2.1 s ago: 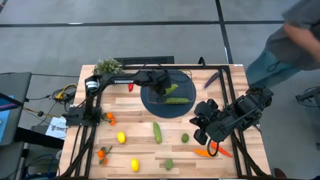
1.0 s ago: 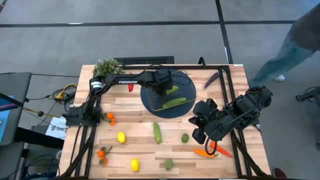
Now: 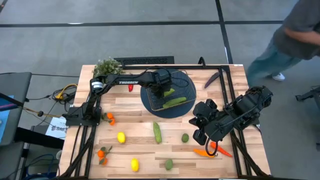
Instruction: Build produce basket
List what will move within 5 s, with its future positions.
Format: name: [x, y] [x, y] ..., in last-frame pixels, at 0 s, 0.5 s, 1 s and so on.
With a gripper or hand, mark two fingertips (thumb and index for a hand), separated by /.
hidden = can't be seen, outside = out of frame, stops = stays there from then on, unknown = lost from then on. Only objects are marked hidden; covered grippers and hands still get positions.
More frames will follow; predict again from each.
red-orange carrot: [221, 149] [221, 149] [221, 149] [221, 149] [221, 149] [221, 149] [221, 149] [220, 149] [218, 150] [215, 152] [198, 122]
human hand: outside outside outside [316, 135]/[318, 140] outside [284, 33]/[282, 39] [297, 44]/[296, 48] [289, 78]/[293, 83] [279, 58]/[283, 62] [270, 38]/[274, 42] [283, 32]/[287, 36]
robot's left gripper: [160, 94]/[161, 96] [160, 93]/[161, 97] [162, 94]/[163, 99] [158, 84]/[160, 90] [142, 79]/[144, 86] [138, 79]/[141, 86] stops
robot's right gripper: [190, 122]/[191, 122] [190, 124]/[191, 123] [191, 125]/[191, 124] [196, 134]/[196, 134] [213, 140]/[216, 137] [218, 144]/[224, 140] [217, 149]/[222, 145] [215, 149]/[220, 144] [213, 148]/[217, 145] [208, 146]/[210, 145] [194, 118]/[195, 116]

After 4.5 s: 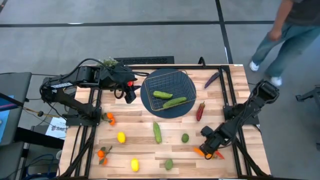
red-orange carrot: [215, 152] [198, 122] [180, 92] [171, 90] [172, 98] [174, 100] stops
human hand: [270, 38]/[274, 42] [283, 32]/[287, 36] [297, 26]/[300, 30] outside [309, 35]/[304, 37] outside outside outside outside [307, 22]/[306, 26] outside
robot's right gripper: [208, 146]/[210, 145] [194, 118]/[195, 116] [176, 81]/[177, 79] [163, 92]/[163, 90] [166, 100]/[166, 98] [169, 104]/[169, 102] [170, 105]/[170, 103] [171, 106]/[171, 100] [170, 97]/[171, 92] [182, 103]/[185, 98] [201, 137]/[205, 132]

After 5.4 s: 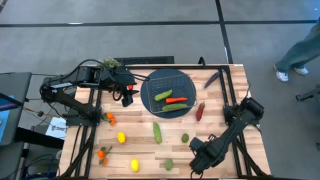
long orange pepper: hidden hidden hidden [206, 152] [205, 146] [193, 107] [177, 96] [172, 99] [171, 104] stops
robot's right gripper: [202, 154]/[205, 149] [199, 153]/[203, 148] [198, 152]/[202, 148] [198, 152]/[200, 149] [197, 145]/[197, 145] [186, 103]/[186, 102] [167, 91]/[167, 91] [166, 103]/[166, 103] [165, 103]/[166, 101] [168, 99]/[170, 95] [190, 102]/[193, 98]

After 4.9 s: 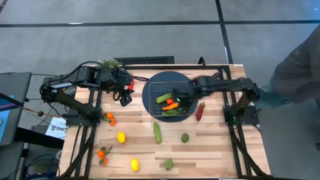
human hand: outside outside outside outside [285, 53]/[288, 59] outside [300, 58]/[305, 63] [294, 59]/[298, 65] [276, 50]/[278, 55] outside outside
robot's right gripper: [185, 101]/[188, 97] [188, 125]/[191, 122] [169, 144]/[172, 140] [181, 147]/[185, 144] [182, 143]/[190, 139] [181, 140]/[189, 136] [181, 140]/[188, 136] [181, 144]/[187, 140] [179, 135]/[183, 132] [177, 104]/[180, 100] [161, 102]/[164, 98]

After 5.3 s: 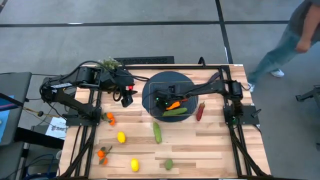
human hand: [296, 48]/[299, 53] [262, 50]/[264, 54] [250, 50]/[251, 55] [259, 67]/[261, 73] [277, 85]/[280, 92] [268, 88]/[271, 94] [250, 69]/[251, 75] [248, 68]/[250, 73] [242, 57]/[243, 61] [244, 60]/[246, 65] [246, 63]/[248, 68]
robot's left gripper: [135, 85]/[137, 91] [135, 85]/[137, 91] [134, 85]/[136, 92] [134, 85]/[136, 92] [134, 85]/[136, 92] [134, 85]/[136, 92] [123, 88]/[127, 94] [115, 104]/[119, 109] [101, 116]/[104, 121] [103, 118]/[107, 124] [110, 123]/[115, 126]
robot's right gripper: [158, 109]/[161, 105] [159, 108]/[161, 105] [160, 109]/[163, 105] [161, 110]/[164, 106] [161, 110]/[164, 106] [161, 111]/[165, 105] [163, 109]/[166, 102] [164, 112]/[167, 104] [167, 121]/[169, 113] [166, 121]/[169, 113] [165, 123]/[168, 115]

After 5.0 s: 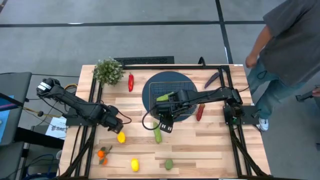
human hand: [246, 63]/[248, 68] [246, 63]/[248, 68] [246, 64]/[248, 69] [246, 68]/[248, 73] [252, 77]/[254, 82] [274, 97]/[278, 104] [278, 105]/[282, 111] outside outside outside [295, 129]/[300, 137]
robot's left gripper: [110, 123]/[115, 126] [110, 119]/[116, 121] [110, 121]/[116, 122] [108, 121]/[114, 122] [108, 120]/[114, 120] [110, 120]/[114, 120] [109, 119]/[113, 119] [108, 119]/[114, 121] [108, 122]/[114, 123] [112, 122]/[114, 122] [118, 118]/[119, 118]
robot's right gripper: [165, 123]/[168, 115] [166, 124]/[168, 116] [166, 125]/[167, 116] [166, 125]/[167, 116] [166, 125]/[167, 116] [166, 125]/[166, 116] [166, 125]/[166, 116] [167, 129]/[167, 120] stops

